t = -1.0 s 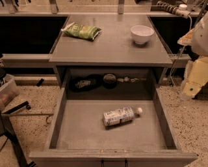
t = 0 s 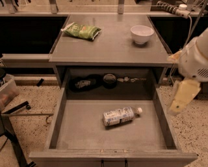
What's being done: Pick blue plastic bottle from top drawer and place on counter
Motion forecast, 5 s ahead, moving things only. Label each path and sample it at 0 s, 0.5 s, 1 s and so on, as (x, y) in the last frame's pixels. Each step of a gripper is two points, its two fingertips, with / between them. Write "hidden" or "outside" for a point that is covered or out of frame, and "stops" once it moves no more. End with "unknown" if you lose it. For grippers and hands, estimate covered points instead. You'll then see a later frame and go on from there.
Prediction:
robot gripper with yellow fingers: (171, 114)/(168, 59) (153, 128)/(152, 79) (139, 136)/(139, 91) (137, 134)/(137, 90) (129, 127)/(130, 86) (121, 128)/(122, 90) (118, 130)/(119, 94) (117, 132)/(116, 96) (116, 133)/(116, 97) (116, 132)/(115, 99) (115, 125)/(115, 99)

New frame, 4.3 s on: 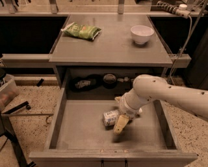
clear plastic bottle with blue and white label: (122, 116) (122, 113) (122, 110) (121, 100) (115, 79) (112, 65) (110, 61) (112, 53) (116, 42) (118, 44) (118, 48)
robot gripper with yellow fingers: (116, 134)/(115, 98) (115, 127)/(115, 99) (115, 121)/(115, 100) (113, 108)/(113, 93) (107, 87)/(107, 71) (104, 73)/(105, 56) (102, 69)/(102, 52) (103, 61)/(104, 45) (106, 50)/(108, 35) (108, 51)/(110, 37) (109, 55)/(110, 41)

